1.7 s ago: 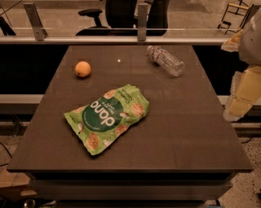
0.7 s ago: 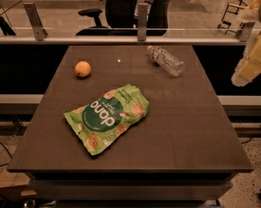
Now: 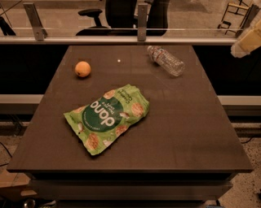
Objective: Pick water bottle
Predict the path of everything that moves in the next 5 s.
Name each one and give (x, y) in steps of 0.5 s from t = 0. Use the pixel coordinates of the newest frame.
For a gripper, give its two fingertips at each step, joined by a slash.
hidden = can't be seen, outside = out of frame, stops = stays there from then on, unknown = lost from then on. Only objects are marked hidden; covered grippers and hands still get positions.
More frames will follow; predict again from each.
robot gripper with yellow fingers: (235, 54)/(244, 0) (234, 49)/(246, 0) (234, 43)/(248, 0) (215, 32)/(241, 0) (193, 18)/(231, 0) (175, 22)/(228, 5) (165, 27)/(219, 14) (159, 33)/(210, 24) (157, 39)/(205, 33) (151, 45)/(196, 41) (147, 50)/(190, 45)

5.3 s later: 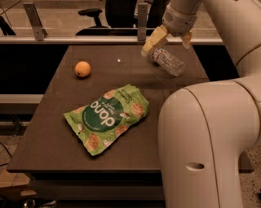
robot gripper with yellow fingers: (144, 54)/(188, 47) (145, 60)/(189, 49) (148, 61)/(191, 52) (152, 61)/(194, 54) (155, 61)/(197, 53) (156, 62)/(195, 53) (157, 63)/(194, 55) (156, 65)/(193, 56) (157, 66)/(192, 58) stops

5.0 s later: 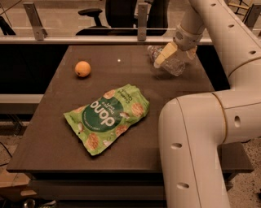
clear plastic water bottle: (167, 61) (168, 60) (168, 58) (168, 57) (168, 57) (169, 52) (173, 48) (177, 48) (179, 51) (182, 47) (186, 39)
robot gripper with yellow fingers: (157, 66)/(192, 58) (160, 67)/(186, 60) (165, 67)/(181, 59) (165, 66)/(180, 59) (166, 66)/(180, 59) (166, 60)/(182, 54) (169, 57)/(185, 50) (173, 58)/(190, 50) (174, 63)/(190, 53) (176, 60)/(193, 49) (181, 53)/(197, 42)

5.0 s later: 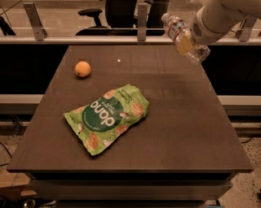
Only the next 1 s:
clear plastic water bottle: (186, 39) (190, 32) (194, 23)
robot gripper with yellow fingers: (181, 53)/(197, 42) (185, 47)/(202, 36) (188, 40)/(206, 28)

